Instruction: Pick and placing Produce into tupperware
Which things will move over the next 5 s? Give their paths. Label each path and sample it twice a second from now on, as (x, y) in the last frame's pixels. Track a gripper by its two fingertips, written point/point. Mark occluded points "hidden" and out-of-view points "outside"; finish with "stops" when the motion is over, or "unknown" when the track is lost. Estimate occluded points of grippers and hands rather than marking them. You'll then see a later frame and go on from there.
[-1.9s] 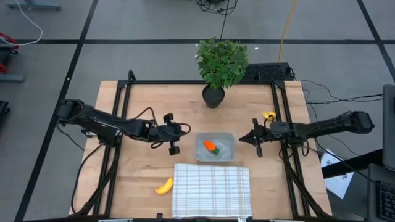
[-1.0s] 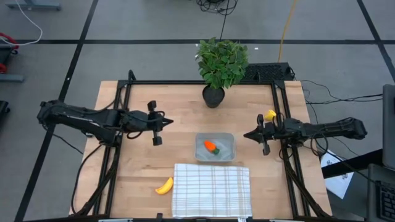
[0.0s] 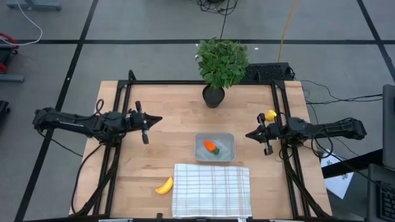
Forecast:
robot's left gripper: (163, 118)/(163, 118) (156, 119)/(156, 120) (154, 124)/(154, 124) stops
robot's right gripper: (246, 135)/(246, 135) (247, 136)/(247, 136) (247, 136)/(247, 136) (244, 129)/(244, 129) (255, 117)/(255, 117) (266, 113)/(266, 113) (270, 110)/(270, 110) (270, 109)/(270, 109) (271, 114)/(272, 111) (270, 119)/(272, 109) (271, 123)/(273, 114)

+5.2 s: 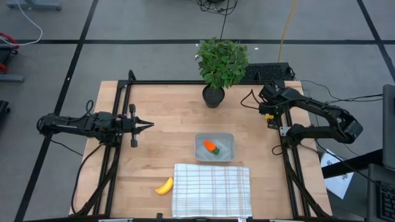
yellow lemon: (270, 115) (270, 115) (270, 115) hidden hidden hidden (262, 112) (260, 111) (256, 113) (251, 118) (242, 122)
robot's right gripper: (272, 122)/(273, 112) (273, 123)/(273, 112) (271, 122)/(272, 112) (271, 121)/(272, 113) (271, 120)/(272, 113) (268, 118)/(270, 111) (263, 120)/(264, 113) (259, 115)/(260, 108) (257, 120)/(258, 113) (250, 124)/(250, 116) (238, 128)/(237, 120)

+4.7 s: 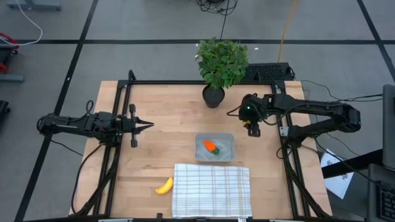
yellow lemon: (247, 121) (238, 122) (230, 123) (222, 130) hidden hidden hidden hidden hidden hidden hidden
robot's right gripper: (244, 126)/(244, 118) (234, 131)/(233, 123) (229, 130)/(228, 122) (221, 133)/(220, 125) (220, 144)/(218, 136) (223, 146)/(220, 138) (221, 151)/(218, 143) stops

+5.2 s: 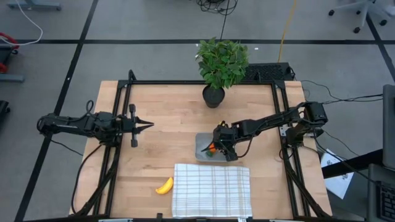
robot's right gripper: (220, 151)/(219, 143) (222, 152)/(220, 144) (222, 153)/(220, 144) (221, 150)/(219, 140) (218, 143)/(218, 142) (216, 141)/(216, 140) (222, 131)/(222, 131) (230, 129)/(230, 129) (237, 133)/(237, 133) (241, 137)/(241, 137) (241, 137)/(241, 137)

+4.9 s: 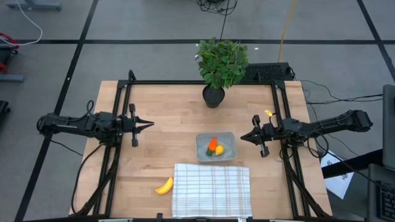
robot's left gripper: (155, 123)/(155, 124) (154, 121)/(155, 122) (157, 128)/(157, 130) (159, 147)/(159, 148) (161, 165)/(161, 166) (165, 178)/(165, 178) (163, 182)/(163, 183) (163, 189)/(164, 191) (165, 183)/(169, 194) stops

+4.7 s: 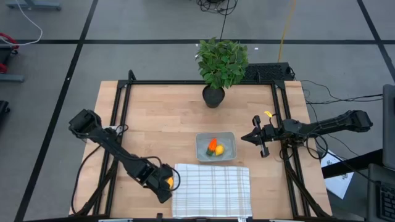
yellow banana: (165, 187) (165, 187) (164, 186) (164, 186) hidden hidden hidden (183, 132) (181, 130) (189, 131) (199, 132)
robot's left gripper: (163, 183)/(169, 194) (162, 184)/(168, 195) (163, 183)/(167, 194) (162, 180)/(167, 191) (163, 182)/(165, 188) (168, 172)/(169, 178) (174, 149)/(175, 154) (186, 135)/(185, 141) (178, 130)/(177, 136) (191, 131)/(189, 137) (200, 132)/(198, 138)

